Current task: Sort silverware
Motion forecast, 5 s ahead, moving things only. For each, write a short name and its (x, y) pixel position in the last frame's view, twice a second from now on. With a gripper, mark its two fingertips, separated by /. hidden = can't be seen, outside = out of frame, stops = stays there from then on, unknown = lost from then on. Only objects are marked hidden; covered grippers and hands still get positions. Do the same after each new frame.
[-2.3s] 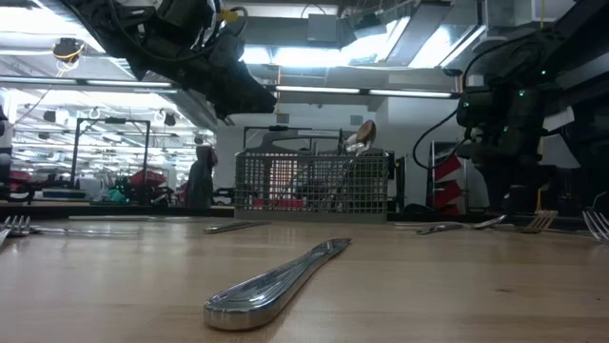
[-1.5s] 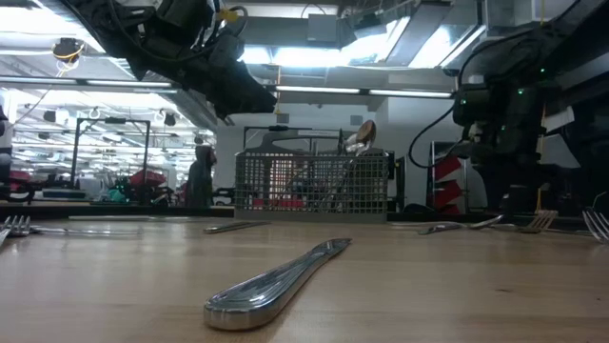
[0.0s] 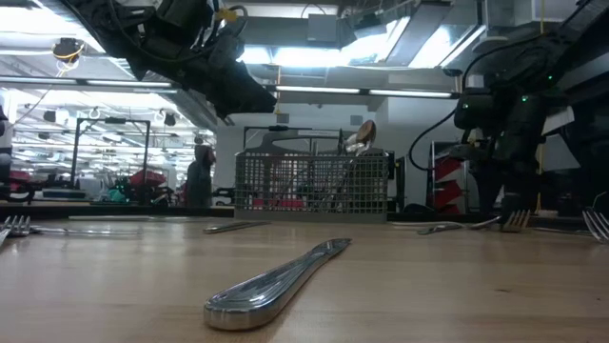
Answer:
silver spoon: (449, 224) (452, 224) (455, 224) (448, 222) (437, 217) (430, 182) (412, 142) (383, 147) (353, 151) (343, 164) (339, 171)
silver fork: (505, 225) (506, 225) (507, 225) (500, 224) (491, 223) stops
robot's left gripper: (274, 110)/(276, 104) (274, 110)/(276, 104) (274, 110)/(276, 104) (271, 117)/(272, 111) (271, 117)/(273, 111) (270, 115)/(272, 109) (267, 103)/(270, 96) (267, 103)/(270, 96) (268, 103)/(270, 96) (267, 103)/(270, 96) (253, 118)/(256, 113)
robot's right gripper: (486, 218)/(503, 224) (490, 219)/(508, 225) (498, 229)/(517, 235) (492, 228)/(501, 231) (484, 217)/(485, 217) (462, 183)/(462, 183) (448, 121)/(449, 121) (409, 92)/(409, 92) (373, 100)/(372, 99) (360, 116)/(359, 114) (367, 119)/(362, 111)

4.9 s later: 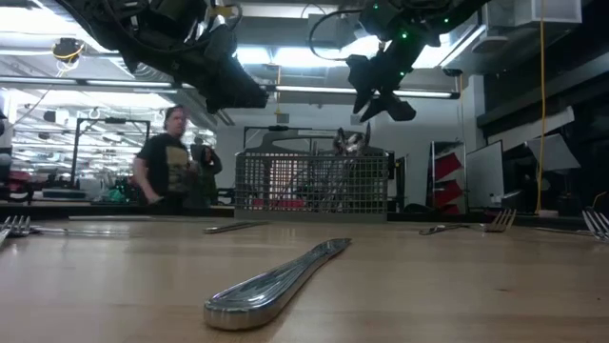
silver table knife: (141, 218) (141, 218) (141, 218) (141, 218) (141, 218) (144, 215) (157, 218) (156, 224) stops
robot's left gripper: (265, 107)/(268, 100) (183, 160)/(185, 157) (155, 194)/(158, 196) (147, 215)/(149, 217) (145, 227)/(146, 228) (151, 222)/(152, 222) (175, 202)/(175, 202) (186, 196)/(187, 195) (178, 206)/(183, 202) (177, 207)/(181, 208) (165, 230)/(171, 233)
robot's right gripper: (364, 120)/(358, 112) (370, 94)/(367, 87) (383, 56)/(380, 56) (413, 85)/(406, 91) (451, 135)/(446, 142) (476, 194)/(473, 202) stops

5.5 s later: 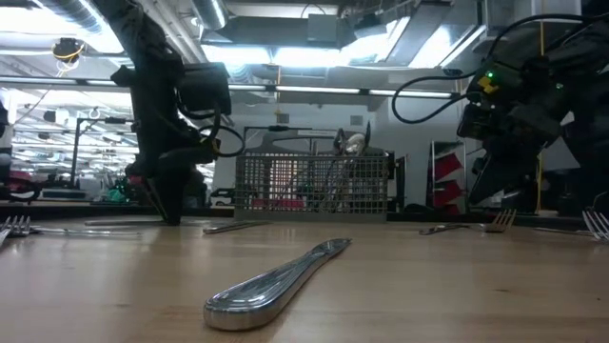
silver table knife: (153, 223) (201, 197) (248, 171) (265, 160) (262, 159) (260, 159) (267, 166) (269, 171) stops
robot's left gripper: (166, 232)/(168, 233) (187, 216)/(189, 215) (261, 176)/(264, 174) (290, 123)/(292, 121) (266, 110)/(268, 109) (270, 141)/(272, 140) (270, 158)/(272, 158) (267, 144)/(275, 140) (283, 100)/(289, 89) (296, 99)/(300, 83) (246, 158)/(256, 146)

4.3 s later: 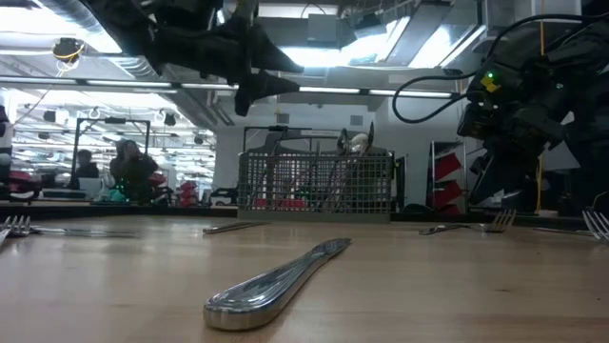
robot's left gripper: (300, 87)/(303, 72) (278, 122)/(285, 106) (242, 189)/(254, 180) (238, 216)/(252, 210) (251, 220)/(265, 215) (227, 222)/(241, 220) (220, 226)/(233, 227) (213, 230)/(224, 233) (196, 223)/(204, 225) (205, 220)/(215, 219) (245, 208)/(255, 204)

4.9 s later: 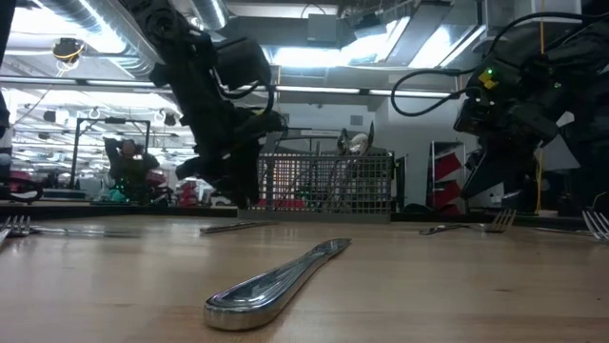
silver table knife: (234, 227) (234, 227) (234, 227) (220, 226) (194, 225) (202, 219) (226, 209) (282, 183) (321, 211) (326, 223) (326, 224)
robot's left gripper: (245, 208)/(255, 204) (244, 208)/(254, 205) (243, 225)/(253, 224) (224, 230)/(233, 231) (192, 235)/(198, 238) (198, 236)/(201, 237) (224, 213)/(227, 213) (283, 184)/(285, 183) (297, 162)/(297, 162) (308, 169)/(310, 168) (311, 203)/(318, 202)

